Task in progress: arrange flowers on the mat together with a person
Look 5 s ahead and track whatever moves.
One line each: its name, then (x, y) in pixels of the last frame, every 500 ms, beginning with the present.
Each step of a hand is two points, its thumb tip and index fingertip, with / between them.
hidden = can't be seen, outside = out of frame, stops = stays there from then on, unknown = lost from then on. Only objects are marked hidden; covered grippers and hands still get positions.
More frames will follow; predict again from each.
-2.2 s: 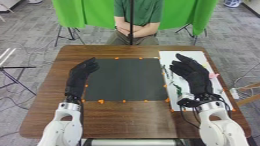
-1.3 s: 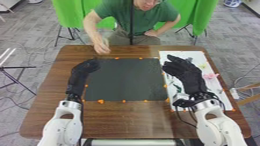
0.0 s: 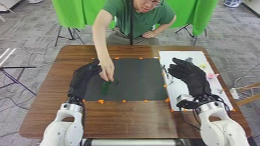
curved green leafy sprig: (107, 86) (102, 90) stops
thin branching olive-green sprig: hidden hidden hidden hidden (210, 96) (210, 96) (210, 96) (209, 97) (200, 82) (174, 81) (144, 84)
left robot hand: (102, 70)/(99, 60) (100, 71)/(97, 62) (98, 71)/(95, 62) (96, 73)/(93, 63) (94, 74)/(91, 64) (94, 75)/(91, 65) (95, 75)/(93, 65) (96, 76)/(93, 66) (96, 76)/(92, 66) (92, 77)/(88, 67) (87, 78)/(82, 68)
right robot hand: (168, 70)/(173, 59) (171, 70)/(176, 59) (171, 70)/(176, 59) (185, 67)/(189, 57) (213, 69)/(217, 61) (215, 90)/(222, 85) (211, 94)/(219, 90) (208, 96)/(215, 94) (200, 83)/(206, 82) (174, 82)/(180, 80) (145, 85)/(150, 82)
human hand on the left: (109, 79)/(113, 81) (105, 82)/(105, 85) (108, 61)/(105, 66) (122, 23)/(122, 27) (145, 14)/(149, 16) (146, 16)/(150, 19) stops
human hand on the right: (147, 32)/(142, 36) (148, 32)/(143, 36) (148, 31)/(143, 35) (139, 28)/(134, 31) (123, 23)/(119, 26) (124, 26)/(120, 27) stops

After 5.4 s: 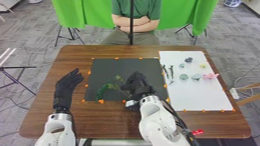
thin branching olive-green sprig: (121, 86) (120, 90) (119, 92) stops
dark forked sprig: (168, 74) (168, 74) (168, 74) (168, 74) (168, 74) (168, 74) (168, 74) (168, 74) (168, 74) (164, 75) (146, 80)
left robot hand: (83, 79)/(78, 69) (84, 79)/(79, 69) (86, 79)/(81, 69) (87, 78)/(82, 69) (87, 78)/(82, 69) (87, 78)/(83, 69) (88, 78)/(84, 69) (89, 79)/(85, 70) (89, 78)/(85, 69) (87, 77)/(83, 68) (86, 77)/(82, 68)
right robot hand: (121, 88)/(126, 83) (119, 89)/(124, 85) (118, 87)/(124, 83) (121, 87)/(126, 84) (125, 93)/(128, 94) (136, 94)/(138, 94) (157, 86)/(162, 80) (178, 78)/(185, 65) (179, 72)/(187, 58) (176, 71)/(185, 57) (176, 72)/(183, 59)
human hand on the left: (145, 17)/(150, 20) (145, 17)/(150, 20) (145, 17)/(150, 20) (145, 17)/(150, 20) (145, 17)/(150, 20) (140, 19)/(143, 22) (125, 25)/(127, 29) (110, 31)/(110, 36) (133, 55)/(133, 61) (165, 77)/(163, 81) (146, 78)/(144, 81)
human hand on the right: (124, 26)/(120, 28) (124, 26)/(120, 28) (124, 26)/(120, 28) (124, 26)/(120, 28) (124, 26)/(120, 28) (124, 26)/(120, 28) (124, 25)/(120, 27) (124, 25)/(120, 26) (121, 27)/(118, 29) outside (124, 32)/(121, 34)

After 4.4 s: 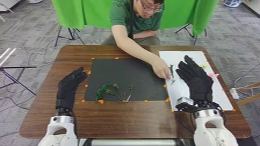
dark forked sprig: (168, 74) (146, 80) (145, 83) (145, 86) (145, 88) (145, 88) (145, 88) (145, 88) (145, 88) hidden hidden
left robot hand: (87, 77)/(83, 68) (86, 77)/(82, 68) (86, 77)/(81, 68) (85, 76)/(80, 67) (85, 76)/(80, 67) (85, 77)/(80, 68) (85, 77)/(80, 68) (85, 77)/(80, 68) (83, 77)/(78, 68) (78, 79)/(71, 69) (72, 80)/(63, 70)
right robot hand: (176, 71)/(186, 56) (176, 72)/(184, 58) (175, 73)/(181, 59) (173, 74)/(179, 60) (177, 75)/(179, 60) (179, 67)/(185, 58) (180, 76)/(185, 68) (181, 81)/(183, 76) (173, 81)/(175, 77) (140, 82)/(140, 78) (107, 82)/(106, 79)
human hand on the left: (170, 76)/(168, 79) (146, 84)/(144, 87) (145, 56)/(145, 59) (143, 29)/(146, 32) (145, 12)/(149, 15) (145, 13)/(149, 15) (145, 14)/(149, 16) (145, 14)/(149, 16) (146, 15)/(149, 18) (146, 16)/(150, 19) (146, 18)/(150, 21)
human hand on the right: outside (125, 33)/(121, 34) (123, 28)/(120, 30) (122, 24)/(118, 26) (123, 21)/(119, 22) (123, 22)/(120, 24) (124, 23)/(120, 24) (124, 23)/(120, 25) (124, 25)/(120, 26) stops

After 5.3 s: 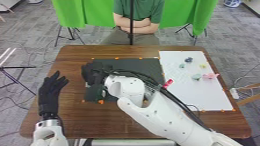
round light blue flower: (89, 84) (92, 84) (93, 85) hidden (97, 86) stops
pale blue rosebud: (197, 77) (197, 77) (197, 77) (197, 77) (197, 77) hidden hidden hidden hidden hidden (121, 56)
left robot hand: (68, 81)/(58, 71) (72, 79)/(64, 70) (72, 79)/(66, 70) (72, 79)/(66, 71) (72, 80)/(66, 71) (75, 79)/(68, 70) (81, 77)/(75, 68) (89, 74)/(84, 65) (95, 72)/(91, 63) (95, 72)/(90, 63) (92, 72)/(85, 63)
right robot hand: (88, 83)/(85, 79) (91, 84)/(88, 81) (94, 86)/(90, 82) (95, 87)/(90, 82) (94, 55)/(93, 46) (163, 45)/(167, 30) (177, 51)/(183, 37) (174, 59)/(181, 47) (171, 66)/(179, 55) (173, 67)/(182, 57) (177, 71)/(186, 58)
human hand on the left: (146, 19)/(150, 21) (146, 19)/(150, 21) (146, 19)/(150, 21) (146, 19)/(150, 21) (146, 18)/(150, 21) (143, 19)/(147, 22) (157, 34)/(161, 37) (174, 52)/(178, 55) (190, 70)/(193, 74) (191, 73)/(193, 76) (135, 57)/(133, 61)
human hand on the right: (124, 27)/(120, 28) (124, 27)/(120, 28) (124, 27)/(120, 28) (124, 27)/(120, 28) outside (123, 25)/(119, 26) outside outside outside outside (119, 29)/(115, 31)

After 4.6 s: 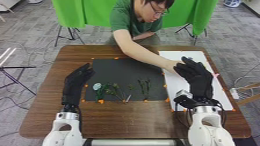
pale blue rosebud: hidden (121, 56) (114, 67) (108, 74) stops
pink flower: (210, 76) hidden hidden (210, 76) (210, 76) (210, 76) (210, 76) (211, 76) (203, 66) (192, 50) (145, 57)
left robot hand: (95, 72)/(89, 64) (91, 72)/(84, 62) (91, 72)/(84, 62) (91, 72)/(83, 63) (90, 73)/(82, 64) (89, 74)/(80, 65) (87, 74)/(79, 65) (87, 74)/(78, 65) (83, 75)/(75, 66) (78, 77)/(70, 68) (76, 78)/(68, 69)
right robot hand: (174, 68)/(182, 58) (178, 72)/(186, 58) (178, 72)/(186, 58) (177, 72)/(185, 59) (179, 72)/(185, 58) (195, 62)/(197, 51) (207, 64)/(209, 54) (209, 76)/(213, 67) (201, 68)/(203, 61) (193, 53)/(193, 47) (149, 60)/(146, 54)
human hand on the left: (191, 72)/(193, 75) (121, 54)/(118, 58) (114, 63)/(110, 66) (110, 56)/(107, 59) (132, 23)/(133, 26) (145, 19)/(148, 22) stops
human hand on the right: outside (119, 29)/(115, 31) (119, 29)/(115, 30) (119, 28)/(115, 30) (120, 26)/(116, 28) (123, 27)/(118, 28) (124, 30)/(120, 30) stops

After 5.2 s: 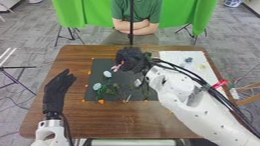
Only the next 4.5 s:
pink flower: (117, 67) (103, 85) (106, 87) (109, 87) (110, 87) (111, 88) stops
right robot hand: (122, 69)/(117, 62) (107, 85)/(102, 80) (110, 87)/(104, 81) (113, 88)/(107, 80) (115, 88)/(109, 81) (117, 89)/(110, 82) (117, 90)/(110, 83) stops

